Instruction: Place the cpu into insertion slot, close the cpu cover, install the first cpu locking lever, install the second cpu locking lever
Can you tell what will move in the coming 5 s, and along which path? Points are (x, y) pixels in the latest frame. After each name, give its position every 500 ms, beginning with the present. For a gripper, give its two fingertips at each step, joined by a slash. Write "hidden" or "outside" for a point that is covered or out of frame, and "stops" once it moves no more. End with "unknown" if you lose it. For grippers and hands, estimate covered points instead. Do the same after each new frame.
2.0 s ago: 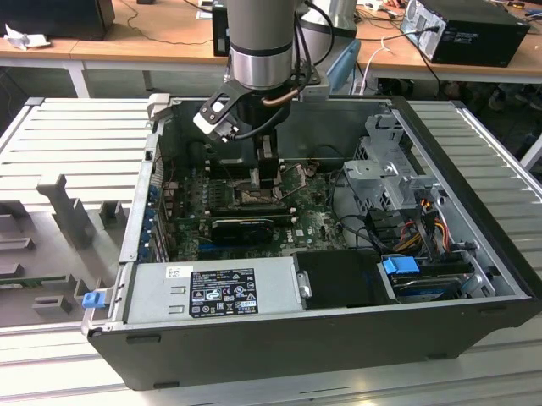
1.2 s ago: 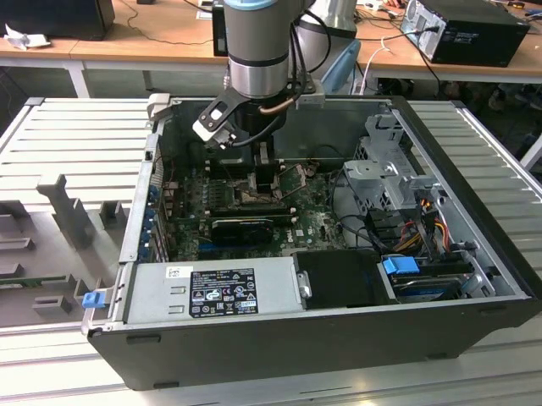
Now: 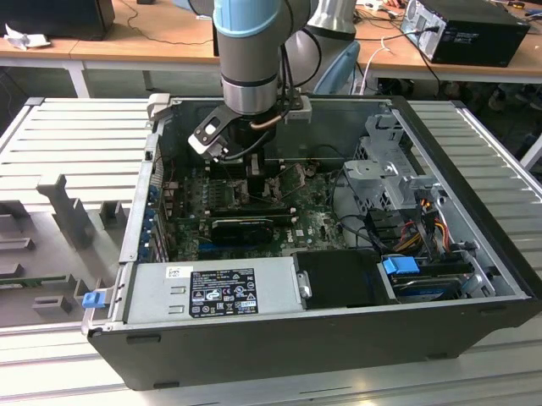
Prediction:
gripper: (256, 198)/(254, 181) (255, 201)/(254, 184) (255, 202)/(253, 186) (255, 203)/(253, 183) (256, 203)/(254, 183) (256, 199)/(254, 180) (256, 196)/(254, 183) (255, 190)/(255, 190) stops

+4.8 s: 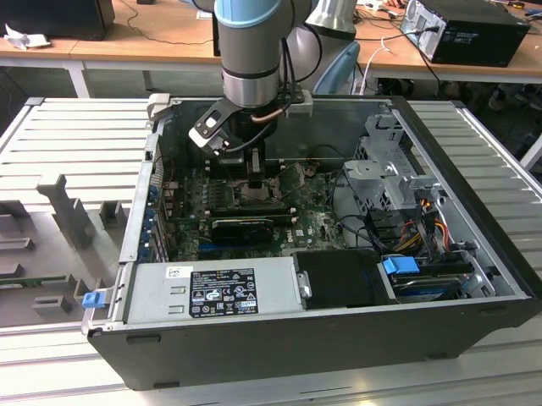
gripper: (255, 188)/(255, 188) (255, 186)/(255, 186) (256, 185)/(255, 185) (258, 185)/(258, 185) (258, 185)/(258, 184) (258, 183)/(258, 183) (258, 182)/(258, 181) (258, 179)/(258, 179) (258, 177)/(258, 177) stops

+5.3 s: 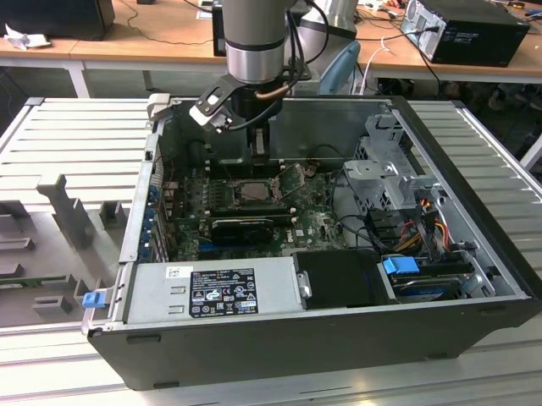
gripper: (259, 173)/(259, 173) (259, 171)/(259, 171) (259, 169)/(259, 169) (259, 166)/(259, 166) (260, 166)/(260, 166) (264, 166)/(264, 166) (264, 163)/(264, 163) (264, 158)/(264, 158) (266, 157)/(266, 157) (269, 157)/(269, 157) (272, 157)/(272, 157)

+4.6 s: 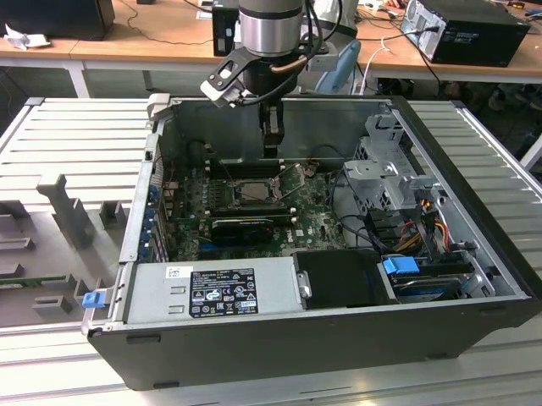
gripper: (270, 157)/(270, 157) (273, 157)/(273, 157) (278, 157)/(278, 157) (285, 157)/(285, 157) (289, 157)/(289, 157) (292, 157)/(292, 157) (295, 157)/(295, 157) (296, 157)/(296, 157) (298, 157)/(298, 157) (302, 158)/(302, 157) (306, 160)/(306, 160)

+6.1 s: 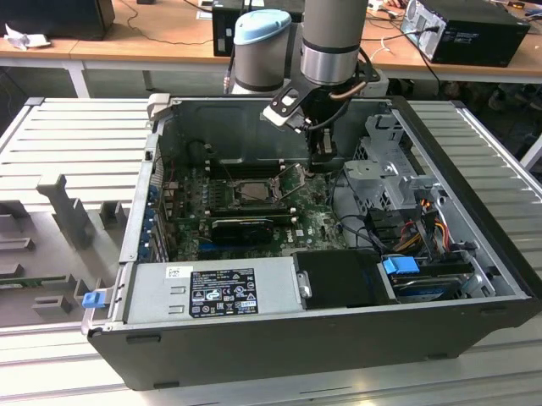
gripper: (314, 172)/(314, 172) (312, 176)/(312, 176) (310, 176)/(310, 176) (310, 176)/(310, 176) (308, 176)/(308, 176) (308, 176)/(308, 176) (306, 176)/(306, 176) (305, 176)/(305, 176) stops

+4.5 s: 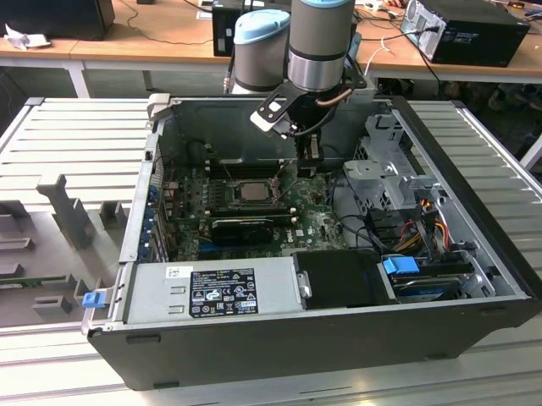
gripper: (303, 177)/(302, 176) (301, 177)/(301, 176) (301, 177)/(301, 176) (300, 177)/(300, 176) (298, 177)/(298, 176) (296, 177)/(296, 176) (295, 177)/(295, 176) (293, 177)/(293, 177) (291, 177)/(291, 177) stops

